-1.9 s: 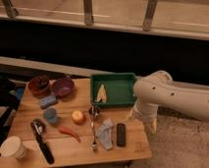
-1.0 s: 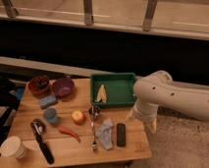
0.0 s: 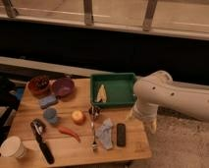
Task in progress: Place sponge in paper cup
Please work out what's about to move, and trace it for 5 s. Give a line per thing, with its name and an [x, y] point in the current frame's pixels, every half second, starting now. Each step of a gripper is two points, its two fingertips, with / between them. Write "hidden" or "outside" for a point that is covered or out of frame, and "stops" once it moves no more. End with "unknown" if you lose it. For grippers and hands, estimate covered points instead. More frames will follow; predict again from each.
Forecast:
robot's right gripper: [130, 121]/[156, 131] [129, 120]/[156, 129] [115, 115]/[140, 116] [93, 113]/[117, 109] [64, 123]/[86, 108] [54, 129]/[75, 109] [53, 125]/[72, 104] [47, 109]/[64, 90] [55, 98]/[71, 83] [55, 98]/[71, 83] [61, 97]/[75, 84]

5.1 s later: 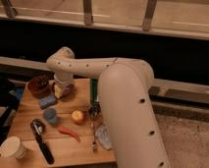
robot's right gripper: [61, 96]/[75, 83] [58, 95]/[72, 82] [57, 95]/[71, 82] [52, 93]/[63, 79] [44, 96]/[53, 81] [40, 100]/[47, 85] [39, 102]/[46, 87] [42, 104]/[47, 89] [43, 106]/[48, 91] [43, 107]/[48, 93] [42, 110]/[46, 96]

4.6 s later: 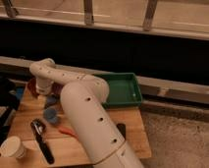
blue sponge: [50, 101] [50, 101] [50, 101] [50, 100] [50, 98] [50, 97] [50, 95] [51, 92] [46, 96] [40, 98] [31, 100]
purple bowl: [63, 88] [63, 87] [63, 87] [64, 87] [65, 86] [66, 86] stops
robot's right gripper: [44, 108]/[48, 94] [42, 110]/[45, 96] [39, 110]/[42, 97] [39, 111]/[42, 98] [43, 107]/[44, 101] [43, 100]/[43, 99] [44, 93]/[45, 92] [45, 89]/[46, 88] [39, 94]/[40, 93] [32, 96]/[33, 95] [21, 100]/[21, 99]

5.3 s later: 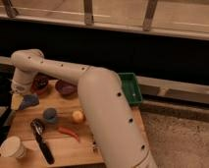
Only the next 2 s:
blue sponge: [29, 101] [29, 101] [32, 108] [26, 117] [15, 123]
robot's right gripper: [18, 102]/[19, 101] [18, 102]/[19, 101] [21, 109]/[21, 107] [16, 118]/[16, 116] [3, 124]/[4, 123]

